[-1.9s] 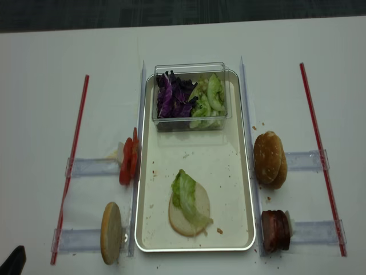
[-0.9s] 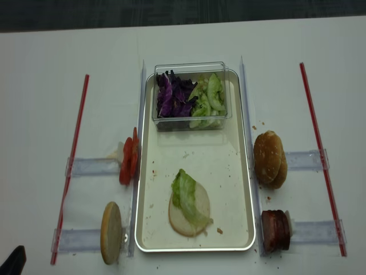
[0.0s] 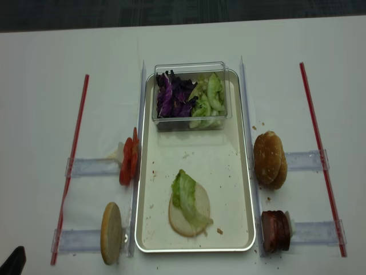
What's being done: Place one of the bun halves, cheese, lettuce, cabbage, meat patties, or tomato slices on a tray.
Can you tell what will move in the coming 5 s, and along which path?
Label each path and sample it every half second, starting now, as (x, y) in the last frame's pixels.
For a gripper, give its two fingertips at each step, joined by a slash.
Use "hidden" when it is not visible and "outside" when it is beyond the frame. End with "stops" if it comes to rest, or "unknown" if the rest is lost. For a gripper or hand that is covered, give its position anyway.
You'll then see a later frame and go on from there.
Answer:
right gripper: outside outside outside outside (349, 245)/(365, 246) (346, 239)/(365, 240) (338, 234)/(362, 235) (317, 227)/(342, 227) (297, 224)/(320, 223) (278, 225)/(298, 224) (263, 226)/(280, 226)

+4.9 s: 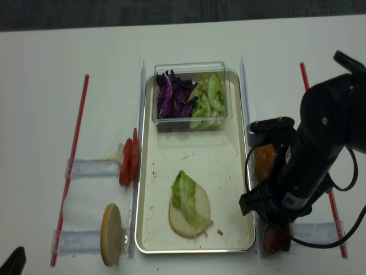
round meat slice: (269, 231) (269, 231) (269, 231) (269, 231) (271, 232) (270, 224) (266, 202) (268, 195) (261, 198) (244, 193) (219, 187)
right gripper: (263, 226)/(280, 226) (263, 227)/(278, 227) (264, 228)/(276, 228) (266, 228)/(274, 228) (269, 226)/(275, 226) (269, 217)/(276, 217) (266, 197)/(273, 197) (267, 191)/(273, 191) (260, 192)/(267, 192) (245, 188)/(250, 189) (222, 181)/(226, 183)

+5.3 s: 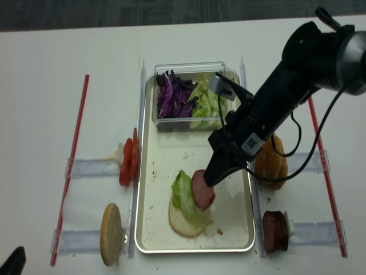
round meat slice: (202, 189) (195, 196) (188, 202) (184, 207) (186, 205) (187, 204) (188, 203) (189, 202) stops
right gripper: (206, 183)/(210, 186) (198, 189)/(203, 192) (191, 195)/(195, 198) (186, 200)/(191, 203) (189, 198)/(193, 202) (190, 197)/(194, 200) (190, 195)/(196, 197) (189, 190)/(201, 191) (188, 185)/(205, 184) (188, 174)/(207, 173) (193, 162)/(213, 160)

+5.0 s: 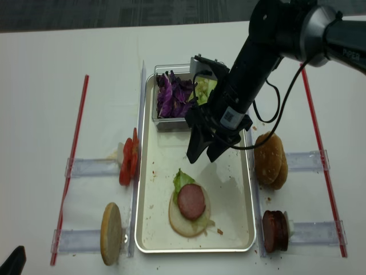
right gripper: (192, 163)/(212, 162) (208, 150)/(227, 144) (235, 142)/(255, 132) (253, 135)/(275, 123) (268, 126)/(290, 117) (305, 108)/(329, 103) (323, 105)/(347, 103) (326, 124)/(351, 122) (332, 161)/(358, 160) (338, 197)/(365, 196) (342, 231)/(365, 230)

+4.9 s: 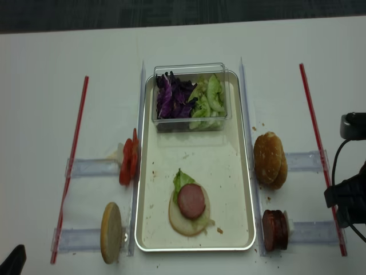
right gripper: (341, 227)/(365, 226) (344, 244)/(365, 244) (355, 252)/(365, 254) outside outside outside outside outside outside outside outside

